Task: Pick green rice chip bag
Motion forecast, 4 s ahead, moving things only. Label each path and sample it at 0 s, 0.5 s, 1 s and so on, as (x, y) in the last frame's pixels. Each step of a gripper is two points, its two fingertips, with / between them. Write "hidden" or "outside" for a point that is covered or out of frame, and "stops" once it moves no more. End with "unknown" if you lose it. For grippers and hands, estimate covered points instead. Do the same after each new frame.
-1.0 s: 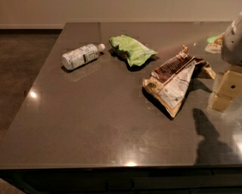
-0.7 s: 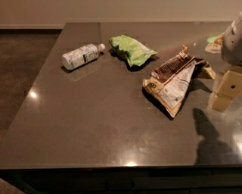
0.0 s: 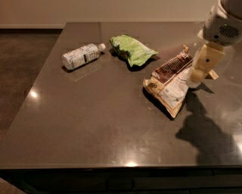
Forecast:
green rice chip bag: (132, 50) (132, 50) (132, 50) (132, 50) (132, 50) (132, 50) (132, 50) (129, 50) (127, 47)
robot gripper: (191, 86)/(198, 56) (169, 66)/(179, 42) (148, 57)/(162, 37) (133, 57)/(150, 39) (123, 57)/(141, 42) (119, 59)/(138, 43) (120, 61)/(139, 46) (123, 55)/(134, 47) (126, 46)/(130, 43)

